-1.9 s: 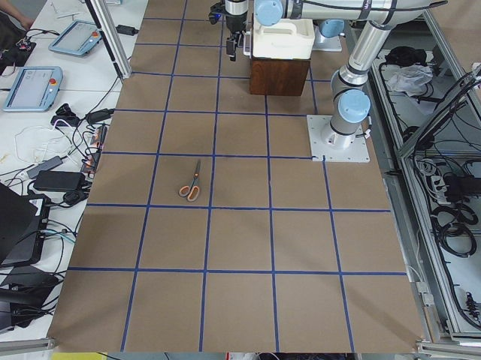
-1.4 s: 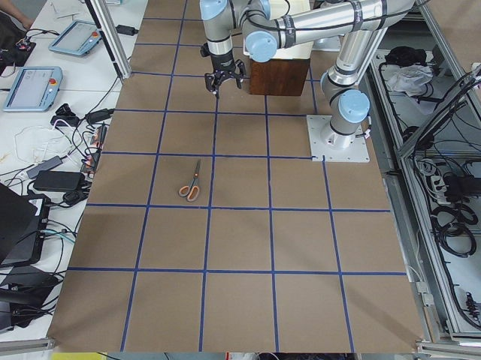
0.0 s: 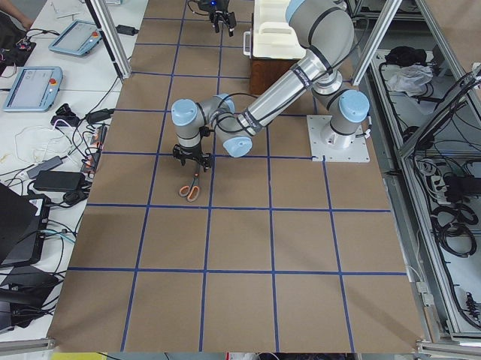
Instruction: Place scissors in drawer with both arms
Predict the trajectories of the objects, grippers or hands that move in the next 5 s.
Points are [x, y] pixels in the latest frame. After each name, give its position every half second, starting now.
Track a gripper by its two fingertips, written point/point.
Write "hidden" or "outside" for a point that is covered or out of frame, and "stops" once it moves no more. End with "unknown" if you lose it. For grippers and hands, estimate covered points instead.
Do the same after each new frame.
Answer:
orange-handled scissors: [192, 184] [192, 184] [192, 184] [192, 184] [192, 184] [191, 184] [190, 181] [190, 178] [190, 175] [192, 169] [197, 150]
left gripper: [183, 165]/[205, 171] [185, 173]/[206, 178] [186, 180]/[207, 184] [188, 181]/[203, 183] [191, 182]/[200, 183] [192, 181]/[197, 182] [191, 178]/[195, 178] [191, 174]/[195, 175] [192, 170]/[196, 171] [193, 164]/[197, 165] [198, 146]/[202, 147]
right gripper: [217, 32]/[232, 36] [221, 32]/[234, 36] [224, 32]/[237, 37] [223, 34]/[237, 36] [221, 37]/[237, 35] [222, 39]/[239, 34] [227, 43]/[243, 36] [229, 45]/[246, 38] [231, 46]/[247, 39] [232, 48]/[247, 40] [234, 50]/[247, 43]

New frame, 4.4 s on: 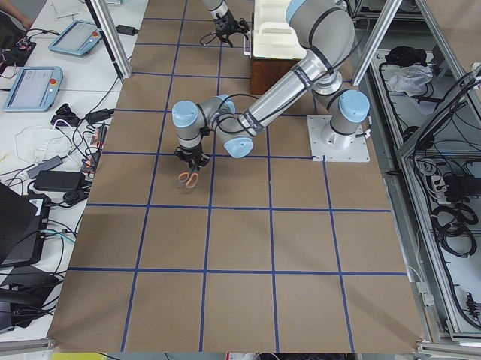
orange-handled scissors: [191, 172] [196, 153] [202, 135] [208, 116] [211, 106] [213, 97] [216, 89] [217, 86] [218, 83] [225, 68] [232, 52]
wooden drawer with white handle: [268, 49] [268, 49] hidden hidden hidden hidden [235, 50] stops
left gripper: [192, 167]/[196, 168] [197, 149]/[201, 150] [203, 130]/[207, 131] [209, 111]/[212, 112] [212, 101]/[215, 102] [214, 91]/[218, 92] [217, 83]/[220, 83] [218, 80]/[221, 81] [219, 77]/[222, 78] [225, 62]/[229, 63] [231, 47]/[235, 47]
right gripper: [232, 47]/[247, 40] [234, 49]/[247, 42] [238, 49]/[246, 44] [243, 47]/[245, 44] [232, 48]/[234, 45] [220, 48]/[222, 45] [209, 48]/[211, 45] [202, 47]/[204, 41] [195, 46]/[198, 37] outside outside

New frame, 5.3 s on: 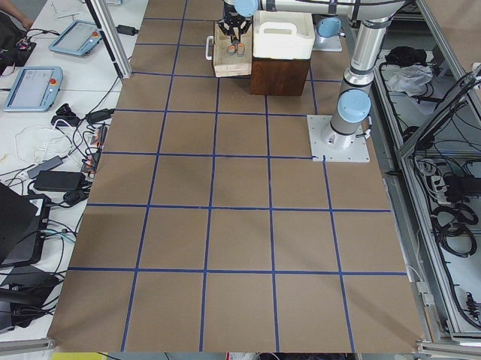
orange-handled scissors: [236, 44] [235, 44] [234, 47] [234, 51] [234, 53] stops
left gripper: [234, 40]/[238, 40] [233, 40]/[237, 40] [232, 43]/[237, 43] [232, 48]/[236, 48] [231, 50]/[238, 50] [229, 51]/[240, 51] [227, 50]/[240, 48] [222, 47]/[239, 41] [218, 44]/[237, 35] [224, 47]/[239, 35] [233, 51]/[241, 37]

